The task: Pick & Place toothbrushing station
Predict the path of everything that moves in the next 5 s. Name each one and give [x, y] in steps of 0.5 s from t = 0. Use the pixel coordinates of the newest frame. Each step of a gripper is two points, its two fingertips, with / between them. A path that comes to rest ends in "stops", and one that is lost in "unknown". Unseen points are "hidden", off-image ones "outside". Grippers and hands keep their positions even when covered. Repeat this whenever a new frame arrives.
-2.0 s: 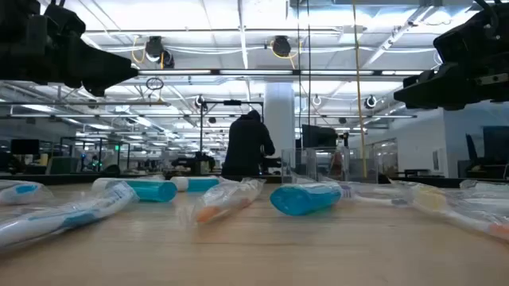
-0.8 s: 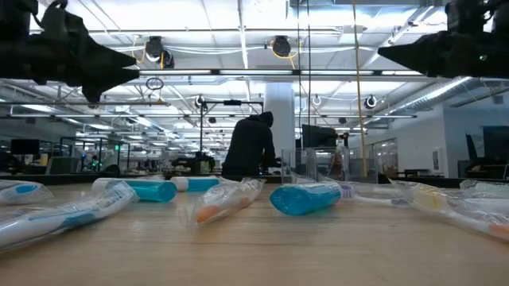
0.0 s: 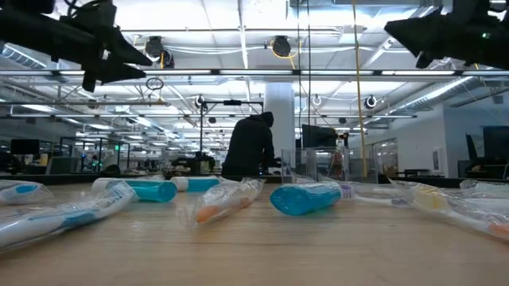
wrapped green toothbrush: [145, 180] [145, 180] [145, 180] [145, 180] [146, 180] [200, 133] [231, 106] [262, 79] [291, 113] [296, 137] [298, 145]
robot's left gripper: [149, 76]/[156, 66] [164, 88]/[174, 82] [146, 155]/[160, 154] [145, 186]/[159, 187] [163, 184]/[164, 184] [226, 117]/[227, 116] [256, 47]/[257, 46] [267, 56]/[268, 55] [298, 82]/[298, 81] [301, 119]/[302, 118] [297, 123]/[302, 123]
robot's right gripper: [385, 42]/[384, 44] [382, 50]/[382, 51] [383, 52]/[384, 52] [382, 55]/[382, 56] [380, 62]/[380, 63] [378, 72]/[378, 73] [377, 74]/[377, 75] [378, 67]/[378, 68] [383, 49]/[384, 50] stops

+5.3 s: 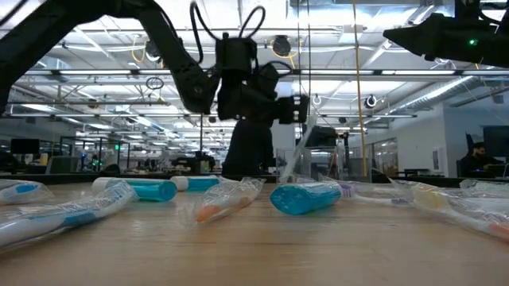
wrapped orange toothbrush: [221, 181] [221, 181] [221, 181] [221, 181] [219, 166] [236, 114] [278, 60] [295, 43] [301, 37] [307, 33] [314, 35]
blue mouthwash bottle with white cap: [196, 184] [196, 184] [196, 184] [196, 184] [164, 182] [136, 182] [131, 182] stops
robot's left gripper: [282, 112]/[295, 112] [239, 113]/[253, 113] [215, 147]/[232, 147] [218, 187]/[236, 187] [223, 182]/[226, 182] [244, 96]/[245, 96] [301, 47]/[301, 46] [317, 15]/[317, 14] [314, 26]/[315, 26] [317, 15]/[317, 14] [332, 6]/[332, 6]
robot's right gripper: [383, 50]/[384, 50] [382, 54]/[382, 54] [380, 59]/[380, 59] [379, 61]/[379, 62] [379, 62]/[379, 63] [377, 71]/[377, 72] [376, 61]/[372, 68] [352, 39]/[345, 54] [319, 30]/[316, 43] [313, 25]/[311, 37] [314, 18]/[312, 30]

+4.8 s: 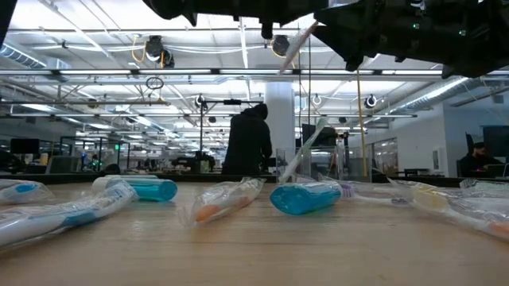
wrapped orange toothbrush: [310, 30] [315, 36] [316, 39] [322, 38] [328, 34] [331, 33] [337, 40] [351, 59] [360, 78] [358, 98] [359, 122]
robot's left gripper: [327, 4]/[328, 4] [332, 7]/[333, 7] [330, 15]/[332, 12] [315, 26]/[326, 19] [315, 28]/[326, 20] [315, 28]/[326, 20] [315, 28]/[326, 20] [315, 28]/[326, 20] [264, 24]/[275, 17] [218, 18]/[226, 10] [182, 89]/[192, 85]
robot's right gripper: [315, 17]/[312, 30] [313, 21]/[312, 28] [312, 27]/[312, 30] [320, 30]/[320, 32] [326, 25]/[327, 26] [328, 21]/[329, 23] [329, 32]/[330, 33] [344, 55]/[346, 56] [354, 74]/[356, 74] [348, 90]/[350, 91] [351, 118]/[353, 119]

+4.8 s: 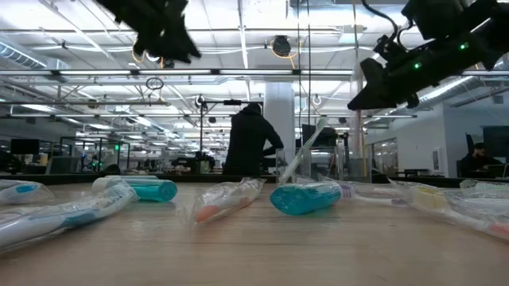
wrapped orange toothbrush: [357, 110] [358, 135] [346, 144] [341, 147] stops
robot's left gripper: [192, 65]/[201, 60] [179, 100]/[190, 98] [168, 137]/[179, 132] [146, 169]/[158, 168] [123, 172]/[137, 173] [122, 158]/[139, 159] [107, 163]/[124, 163] [119, 156]/[130, 149] [110, 174]/[119, 171] [105, 187]/[115, 186] [107, 186]/[118, 184]
robot's right gripper: [351, 107]/[353, 108] [353, 131]/[357, 132] [345, 121]/[352, 124] [338, 98]/[344, 102] [337, 93]/[342, 96] [337, 96]/[343, 100] [338, 100]/[344, 103] [338, 97]/[343, 101] stops

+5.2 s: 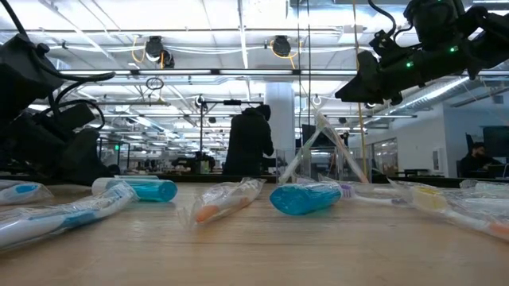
wrapped orange toothbrush: [341, 147] [341, 147] [341, 147] [341, 147] [341, 147] [342, 147] [341, 147] [339, 148] [337, 148] [333, 147] [327, 146]
blue mouthwash bottle with white cap: [132, 182] [133, 182] [173, 126] [215, 104] [258, 92] [289, 113] [301, 135] [308, 140] [311, 143] [307, 150] [302, 154]
clear plastic organizer: [324, 165] [324, 165] [324, 165] [324, 165] [324, 165] [325, 165] [324, 166] [322, 166] [321, 166] [317, 166] [310, 165]
robot's left gripper: [107, 186]/[118, 184] [111, 185]/[115, 184] [151, 135]/[154, 132] [213, 74]/[217, 72] [246, 61]/[248, 62] [284, 98]/[279, 104] [298, 98]/[292, 103] [304, 121]/[297, 125] [312, 119]/[304, 123] [310, 125]/[303, 128] [298, 131]/[290, 132]
robot's right gripper: [337, 95]/[343, 98] [337, 95]/[343, 98] [337, 92]/[342, 96] [336, 89]/[342, 93] [336, 91]/[342, 94] [341, 100]/[347, 102] [344, 108]/[350, 109] [345, 111]/[352, 112] [347, 115]/[353, 116] [355, 128]/[362, 128] [356, 130]/[362, 130]

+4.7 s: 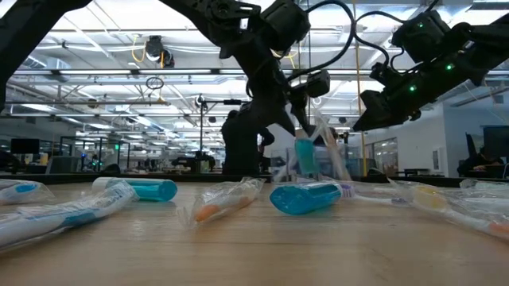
wrapped green toothbrush: [299, 153] [292, 152] stops
wrapped orange toothbrush: [332, 146] [324, 146] [320, 146] stops
clear plastic organizer: [315, 165] [306, 165] [301, 165] stops
robot's left gripper: [305, 129]/[297, 132] [294, 134]/[286, 135] [298, 137]/[288, 140] [326, 107]/[307, 121] [294, 14]/[291, 28] [201, 21]/[209, 9] [123, 59]/[130, 43] [30, 143]/[55, 131] outside/[27, 171] outside outside

